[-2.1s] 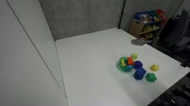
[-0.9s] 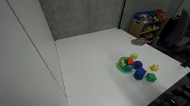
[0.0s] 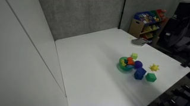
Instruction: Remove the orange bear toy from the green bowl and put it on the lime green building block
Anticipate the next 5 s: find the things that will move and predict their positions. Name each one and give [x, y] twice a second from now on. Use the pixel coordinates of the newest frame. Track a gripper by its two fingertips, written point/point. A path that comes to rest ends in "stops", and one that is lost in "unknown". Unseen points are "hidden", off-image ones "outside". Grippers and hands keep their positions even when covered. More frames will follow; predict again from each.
orange bear toy: [131, 61] [131, 61] [131, 61] [131, 61] [131, 61] [131, 61] [131, 61] [131, 61] [130, 60] [130, 59] [131, 57]
gripper: [177, 36]/[168, 40] [160, 42]/[151, 45] [147, 48]/[138, 51] [142, 52]/[133, 54] [141, 53]/[132, 55] [139, 54]/[131, 56] [136, 57]/[128, 60] [134, 59]/[129, 61] [133, 60]/[131, 60] [132, 59]/[130, 59] [131, 55]/[130, 55]

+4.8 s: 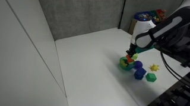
orange bear toy: [130, 59] [133, 54] [136, 50] [136, 49] [135, 49] [134, 50] [134, 51] [134, 52] [132, 55] [135, 60] [136, 60]
gripper: [131, 57]/[130, 57] [133, 51]/[132, 51] [138, 48]/[137, 48] [138, 48]/[137, 48] [137, 49]/[136, 49] [136, 50]/[135, 50] [136, 51]/[135, 51] [137, 53]/[136, 53] [140, 52]/[135, 53] [143, 49]/[135, 50] [149, 45]/[140, 46]

